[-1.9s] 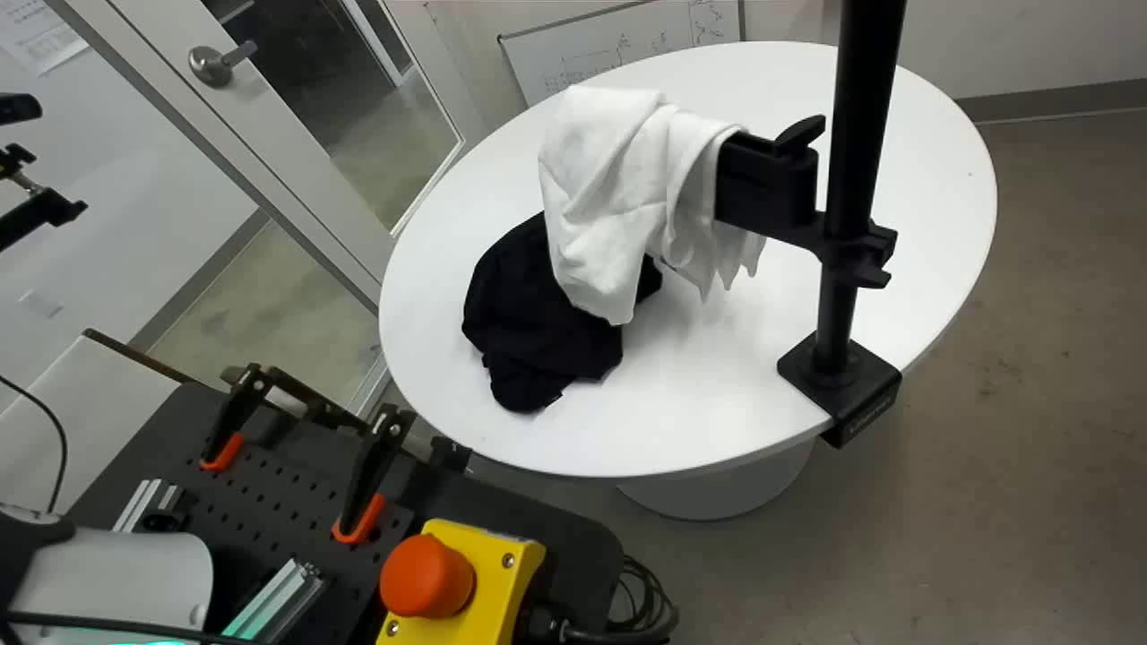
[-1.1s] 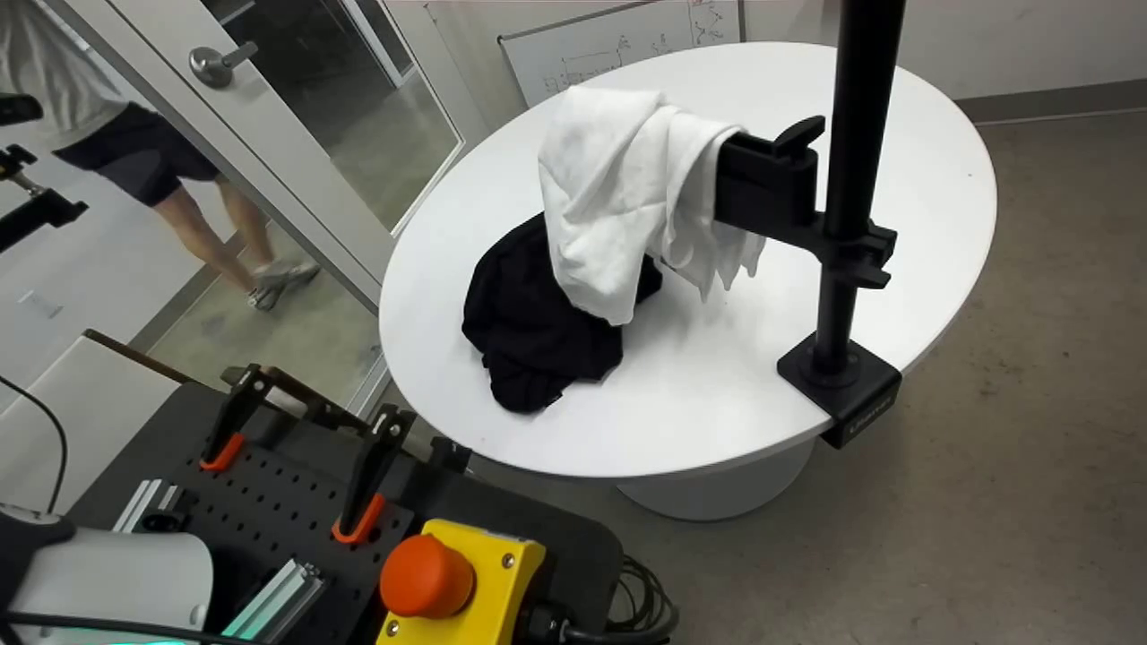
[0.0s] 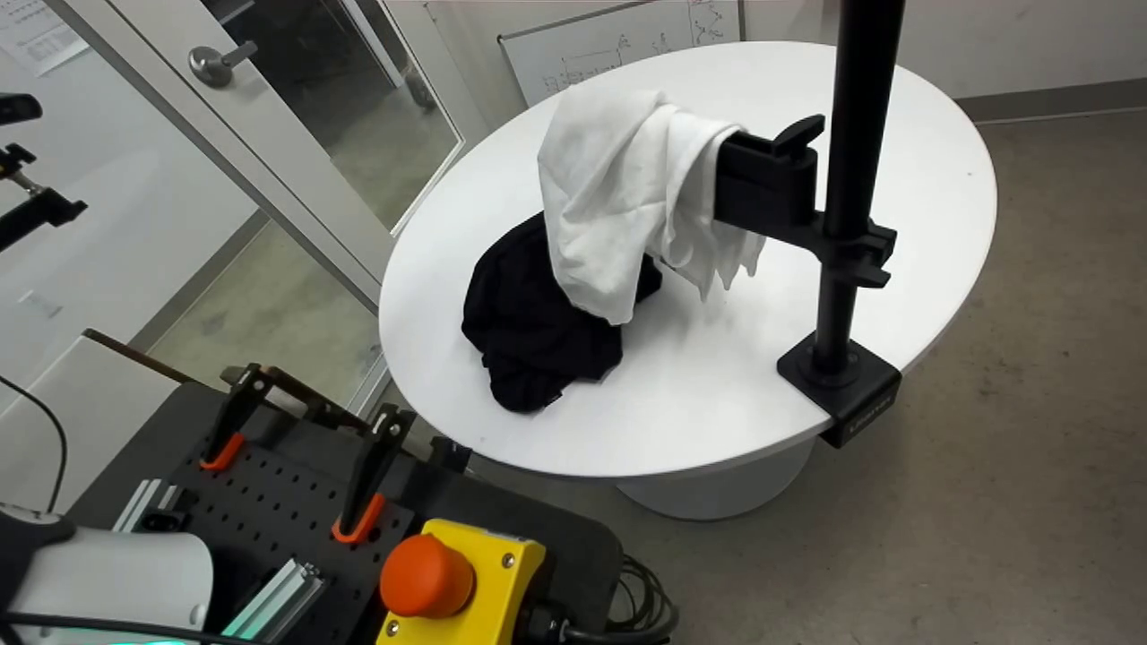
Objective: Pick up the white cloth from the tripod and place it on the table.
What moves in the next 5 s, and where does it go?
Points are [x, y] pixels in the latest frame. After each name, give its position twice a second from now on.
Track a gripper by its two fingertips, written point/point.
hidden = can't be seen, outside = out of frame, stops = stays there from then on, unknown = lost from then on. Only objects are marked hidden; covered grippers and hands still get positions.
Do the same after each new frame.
gripper: outside outside [643, 37]/[633, 25] [677, 91]/[683, 52] [671, 138]/[678, 100] [670, 151]/[677, 128] [668, 150]/[678, 128] [666, 149]/[676, 128] [665, 149]/[676, 127] [631, 79]/[646, 46] [625, 62]/[636, 38]

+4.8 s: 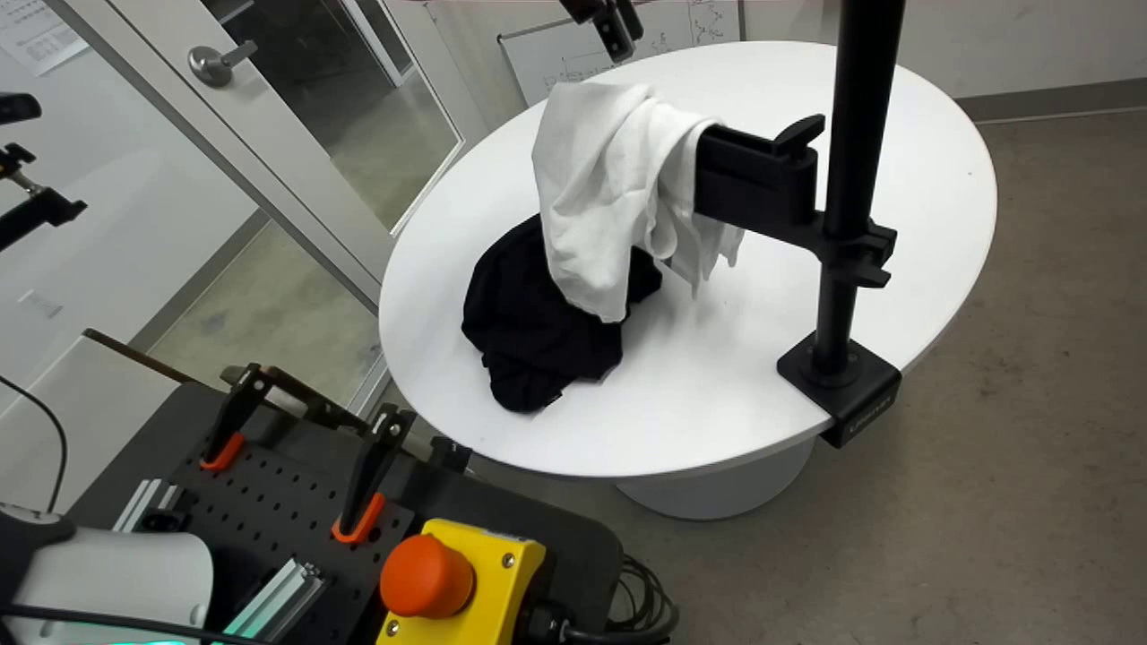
white cloth: [625, 190] [625, 190] [625, 190] [625, 190] [630, 190] [632, 188] [578, 116] [445, 76] [335, 96] [313, 156] [340, 163]
gripper: [628, 58]/[636, 39] [628, 69]/[638, 51] [635, 90]/[638, 84] [628, 111]/[644, 83] [643, 106]/[648, 96] [647, 100]/[648, 98] [586, 19]/[587, 17] outside outside [258, 56]/[258, 56] [304, 71]/[303, 71]

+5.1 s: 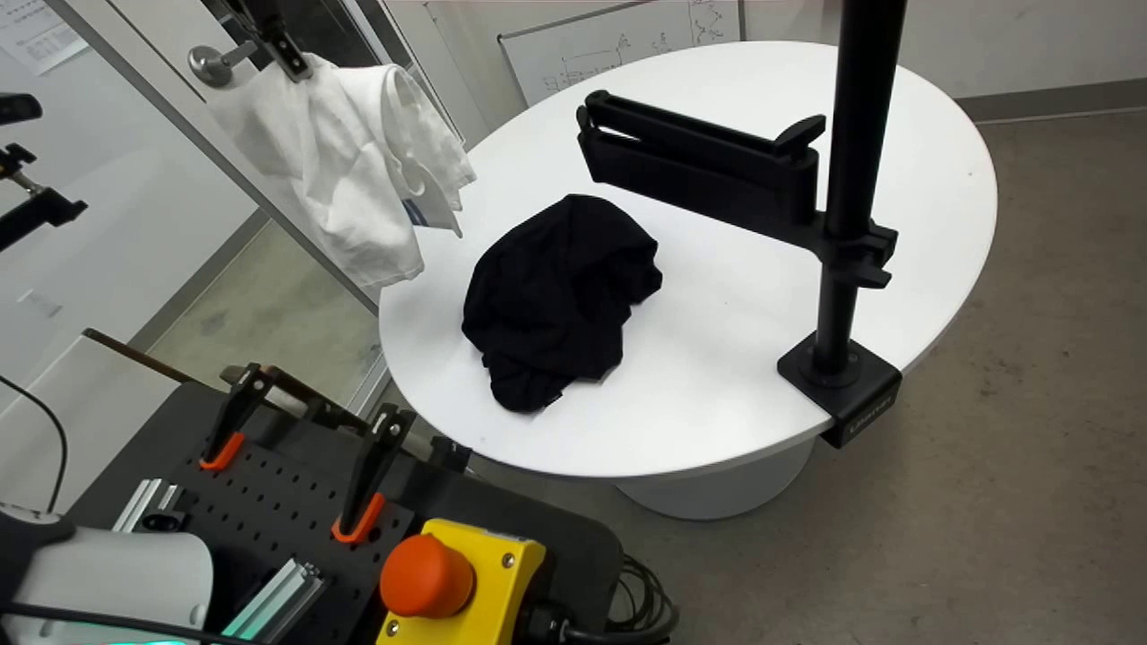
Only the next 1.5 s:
white cloth: [349, 161] [352, 185] [412, 294] [421, 312]
gripper: [308, 76]/[307, 76] [305, 95]/[303, 94] [319, 89]/[299, 82] [344, 62]/[318, 47]

